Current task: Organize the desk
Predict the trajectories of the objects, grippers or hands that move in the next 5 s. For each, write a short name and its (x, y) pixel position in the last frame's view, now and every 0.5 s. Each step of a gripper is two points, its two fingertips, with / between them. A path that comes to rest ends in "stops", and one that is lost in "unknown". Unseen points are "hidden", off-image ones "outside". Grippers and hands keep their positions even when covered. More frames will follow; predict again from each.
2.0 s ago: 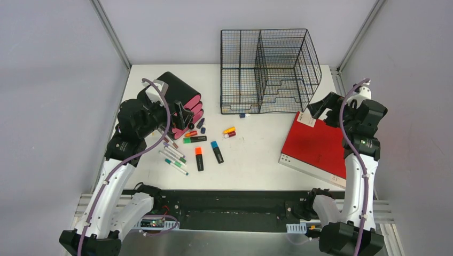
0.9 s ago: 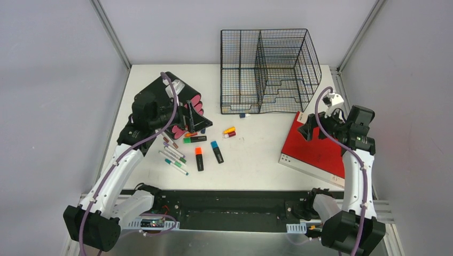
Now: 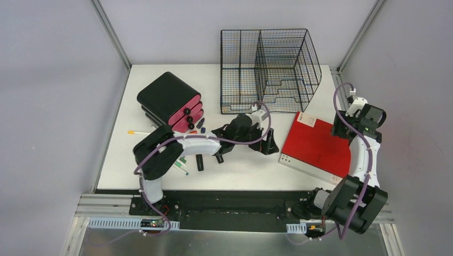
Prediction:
robot's left gripper: (265, 143)/(278, 149) (276, 140)/(290, 144) (283, 137)/(293, 140) (288, 139)/(295, 141) (292, 140)/(292, 140) (289, 138)/(294, 140) (294, 133)/(302, 136) (295, 136)/(302, 139) (293, 135)/(302, 139) (295, 137)/(303, 140) (295, 137)/(306, 139)
robot's right gripper: (332, 129)/(342, 131) (334, 140)/(336, 140) (332, 142)/(334, 143) stops

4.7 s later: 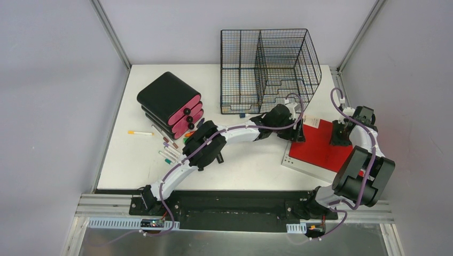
red folder: (327, 146) (330, 146) (331, 147) (333, 147) (334, 147) (334, 148) (333, 149) (324, 150) (312, 152) stops
robot's left gripper: (294, 137)/(305, 140) (296, 138)/(308, 138) (298, 139)/(304, 139) (300, 142)/(303, 141) (303, 141)/(305, 141) (303, 143)/(303, 143) (302, 145)/(302, 145) (294, 149)/(294, 149) (275, 154)/(276, 154) (268, 151)/(275, 150) (276, 151)/(282, 148)
robot's right gripper: (330, 143)/(332, 143) (328, 144)/(331, 144) (325, 145)/(328, 145) (325, 144)/(328, 144) (321, 141)/(327, 141) (314, 137)/(323, 137) (310, 135)/(323, 134) (306, 133)/(319, 132) stops

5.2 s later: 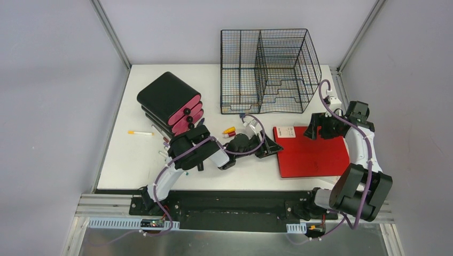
red folder: (311, 152) (311, 152) (308, 151) (302, 149) (295, 146) (279, 134) (273, 132) (274, 139) (277, 143) (283, 138) (290, 131)
robot's left gripper: (277, 151)/(282, 148) (277, 152)/(281, 149) (277, 152)/(282, 150) (276, 153)/(276, 153) (263, 142)/(263, 142) (249, 127)/(249, 127) (245, 130)/(245, 130) (246, 130)/(246, 130) (226, 114)/(239, 130) (227, 135)/(238, 145) (266, 158)/(284, 176)
robot's right gripper: (304, 133)/(318, 132) (304, 133)/(317, 132) (304, 133)/(317, 132) (303, 134)/(316, 132) (295, 141)/(307, 131) (286, 127)/(293, 110) (280, 127)/(284, 107) (273, 131)/(273, 124) (279, 136)/(280, 133) (301, 116)/(303, 115) (307, 116)/(308, 117)

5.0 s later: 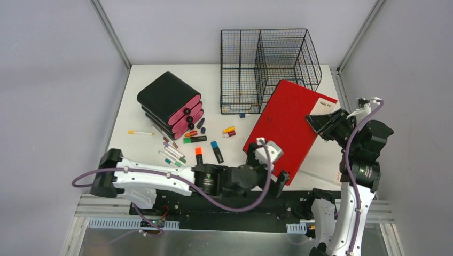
red folder: (290, 130) (290, 129) (288, 126) (284, 123) (278, 123) (268, 126) (255, 132) (245, 138) (249, 141) stops
robot's left gripper: (269, 158)/(288, 176) (293, 146)/(307, 157) (292, 131)/(303, 136) (289, 135)/(290, 136) (283, 137)/(285, 139) (259, 127)/(261, 130) (236, 122)/(238, 125) (233, 137)/(235, 139) (240, 140)/(241, 142) (233, 135)/(234, 137) (237, 139)/(237, 141)
robot's right gripper: (307, 116)/(309, 117) (308, 114)/(310, 116) (308, 111)/(309, 114) (303, 112)/(304, 114) (298, 109)/(300, 117) (296, 109)/(298, 117) (290, 119)/(296, 116) (285, 139)/(293, 124) (282, 147)/(287, 132) (285, 146)/(295, 130) (281, 148)/(287, 133)

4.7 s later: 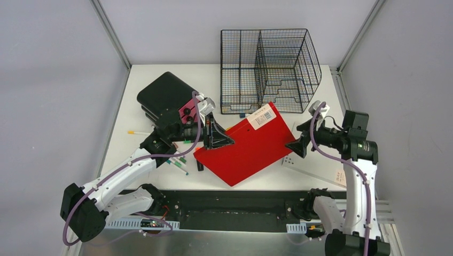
red folder: (246, 144) (249, 144) (252, 145) (254, 145) (256, 144) (252, 145) (248, 144) (235, 137) (229, 128) (227, 118) (224, 101)
robot's left gripper: (234, 138)/(235, 140) (238, 138)/(238, 140) (234, 127)/(238, 140) (243, 109)/(246, 127) (259, 126)/(257, 142) (260, 136)/(260, 139) (253, 136)/(253, 140) (236, 131)/(237, 134) (225, 117)/(227, 120) (222, 108)/(224, 111) (218, 92)/(221, 94)
robot's right gripper: (285, 144)/(296, 129) (281, 146)/(283, 140) (282, 149)/(282, 149) (282, 150)/(282, 150) (282, 150)/(282, 150) (282, 151)/(282, 151) (281, 160)/(285, 141) (285, 151)/(293, 133) (293, 126)/(306, 116) (299, 122)/(317, 115) (300, 121)/(318, 115)

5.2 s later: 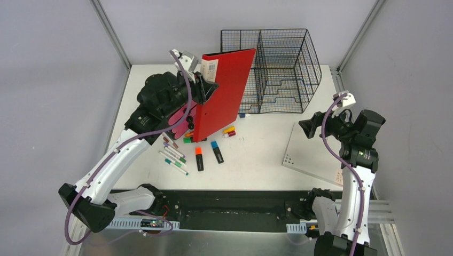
red folder: (222, 92) (218, 77) (216, 63) (219, 55) (222, 55) (226, 59) (227, 61) (227, 61) (225, 57) (225, 47) (227, 50)
robot's left gripper: (214, 81)/(217, 83) (207, 63)/(210, 65) (209, 51)/(212, 51) (213, 42)/(216, 42) (218, 42)/(221, 43) (216, 44)/(227, 46) (218, 26)/(235, 30) (224, 48)/(230, 49) (223, 49)/(225, 50) (219, 41)/(221, 42) (222, 46)/(225, 46)

